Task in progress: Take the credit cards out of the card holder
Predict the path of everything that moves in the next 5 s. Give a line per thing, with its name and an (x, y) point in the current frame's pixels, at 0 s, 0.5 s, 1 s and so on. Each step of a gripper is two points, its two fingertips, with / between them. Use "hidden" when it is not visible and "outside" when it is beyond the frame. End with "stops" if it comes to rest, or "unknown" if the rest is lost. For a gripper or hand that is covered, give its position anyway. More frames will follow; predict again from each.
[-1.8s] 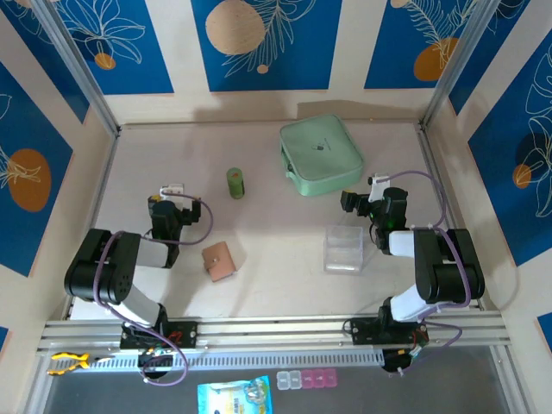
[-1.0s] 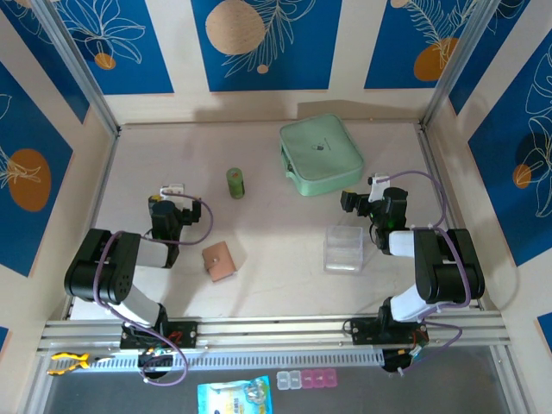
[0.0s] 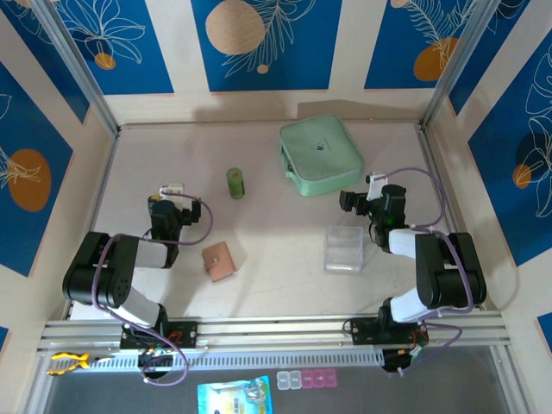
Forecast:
clear plastic box: (343, 249) (343, 249) (343, 249) (343, 249) (343, 249) (344, 249) (344, 249) (340, 246) (325, 237) (295, 227) (283, 224)
robot's left gripper: (159, 195)/(189, 195) (153, 184)/(185, 183) (156, 187)/(188, 181) (167, 200)/(199, 197) (164, 199)/(196, 199) (163, 199)/(195, 199) (163, 199)/(195, 199) (162, 199)/(195, 199) (162, 199)/(194, 199) (165, 199)/(197, 200) (172, 203)/(203, 202)
robot's right gripper: (356, 188)/(385, 190) (356, 188)/(386, 190) (356, 207)/(384, 213) (364, 220)/(389, 228) (372, 227)/(383, 230) (372, 227)/(379, 229) (370, 229)/(375, 231) (369, 230)/(371, 230) (354, 221)/(356, 221) (317, 206)/(318, 206) (305, 203)/(309, 203)

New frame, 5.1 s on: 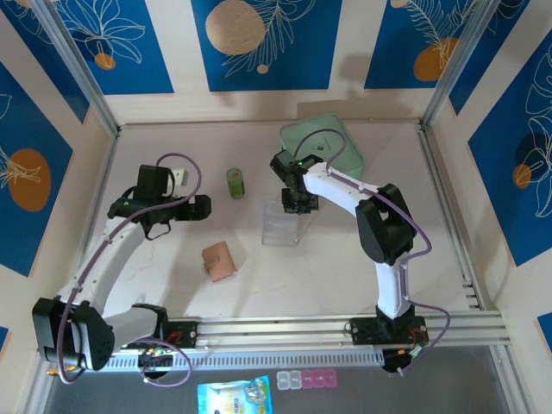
pink leather card holder: (219, 260) (219, 260) (219, 260) (219, 261) (220, 261) (223, 263) (241, 268) (263, 275) (270, 272) stops
robot's left gripper: (174, 204)/(204, 203) (186, 220)/(215, 218) (193, 251)/(223, 248) (198, 245)/(229, 243) (196, 250)/(227, 247) (206, 262)/(234, 258) (223, 265)/(249, 266) (261, 271)/(290, 280) (226, 280)/(256, 290) (219, 259)/(250, 263) (245, 250)/(276, 252)
robot's right gripper: (305, 204)/(310, 204) (305, 202)/(315, 202) (305, 211)/(319, 212) (307, 212)/(322, 212) (317, 211)/(331, 212) (317, 211)/(331, 212) (317, 212)/(332, 213) (322, 212)/(337, 213) stops

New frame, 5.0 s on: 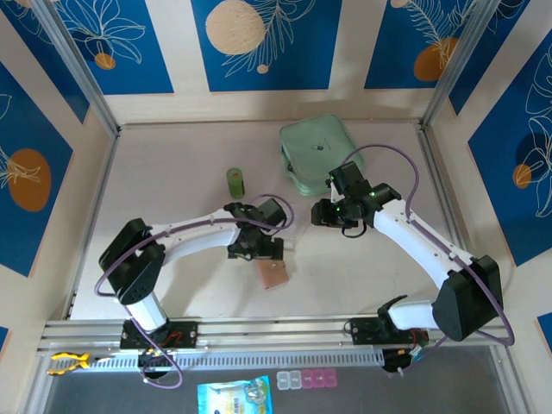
clear plastic box: (280, 225) (280, 225) (280, 222) (279, 213) stops
robot's left gripper: (244, 250)/(275, 252) (261, 248)/(290, 251) (263, 233)/(291, 235) (261, 225)/(288, 227) (251, 244)/(280, 251) (255, 267)/(283, 275) (259, 275)/(284, 279) (256, 271)/(274, 271) (254, 261)/(258, 261) (248, 264)/(248, 264) (250, 265)/(250, 265)
robot's right gripper: (326, 212)/(340, 214) (330, 211)/(345, 212) (335, 209)/(350, 211) (338, 208)/(353, 210) (336, 209)/(350, 211) (333, 212)/(348, 214) (324, 219)/(339, 221) (314, 231)/(328, 233) (295, 248)/(306, 249) (278, 254)/(287, 253) (276, 260)/(285, 258)

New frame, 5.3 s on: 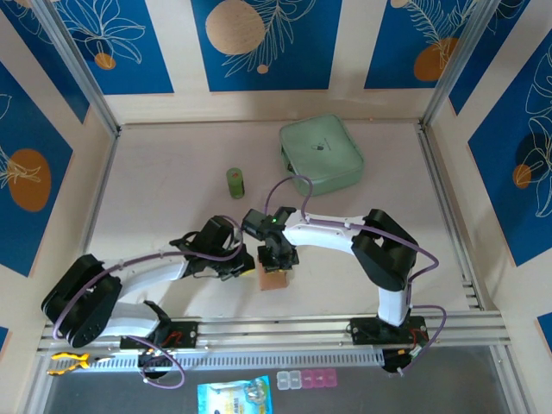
pink leather card holder: (273, 271) (273, 271) (273, 271) (273, 271) (273, 271) (273, 271) (273, 271) (273, 271) (275, 267) (279, 260) (260, 259)
robot's left gripper: (254, 264)/(254, 264) (262, 267)/(262, 267) (264, 269)/(264, 269) (265, 269)/(265, 269) (265, 269)/(265, 269) (265, 269)/(265, 269) (265, 269)/(265, 269) (265, 269)/(265, 269) (260, 263)/(262, 262) (243, 251)/(250, 248) (236, 251)/(243, 248)
robot's right gripper: (277, 260)/(285, 259) (279, 260)/(282, 260) (280, 259)/(282, 259) (289, 256)/(292, 256) (275, 256)/(292, 255) (286, 257)/(299, 257) (295, 258)/(302, 258) (293, 261)/(297, 262) (299, 257)/(300, 258) (298, 247)/(299, 247) (278, 243)/(280, 243)

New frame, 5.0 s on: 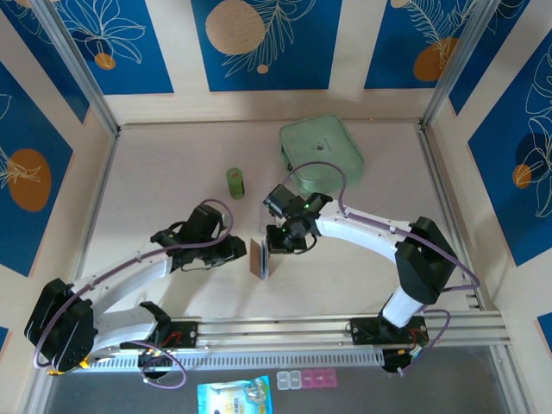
pink leather card holder: (260, 259) (255, 264) (263, 266) (269, 267) (272, 268) stops
robot's left gripper: (236, 251)/(243, 248) (238, 257)/(245, 255) (246, 264)/(246, 264) (249, 267)/(249, 267) (249, 268)/(249, 268) (242, 271)/(243, 271) stops
robot's right gripper: (278, 243)/(280, 243) (279, 245)/(281, 245) (295, 250)/(296, 250) (304, 255)/(306, 255) (307, 258)/(309, 258) (307, 255)/(316, 253) (292, 244)/(302, 242) (279, 255)/(294, 252) (288, 258)/(317, 253) stops

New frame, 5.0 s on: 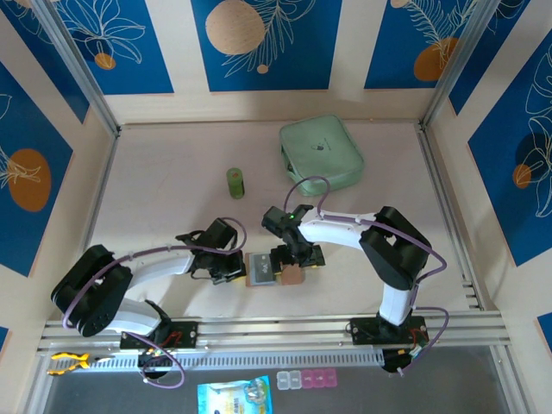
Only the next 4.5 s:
robot's left gripper: (244, 272)/(244, 272) (241, 272)/(241, 272) (242, 267)/(242, 267) (255, 262)/(255, 262) (259, 265)/(259, 265) (258, 266)/(258, 266) stops
robot's right gripper: (288, 261)/(317, 256) (288, 257)/(317, 253) (286, 253)/(313, 251) (281, 250)/(295, 252) (275, 252)/(283, 253) (272, 254)/(278, 255) (272, 258)/(278, 259) (272, 259)/(278, 260) (274, 259)/(281, 260) (278, 258)/(285, 259)

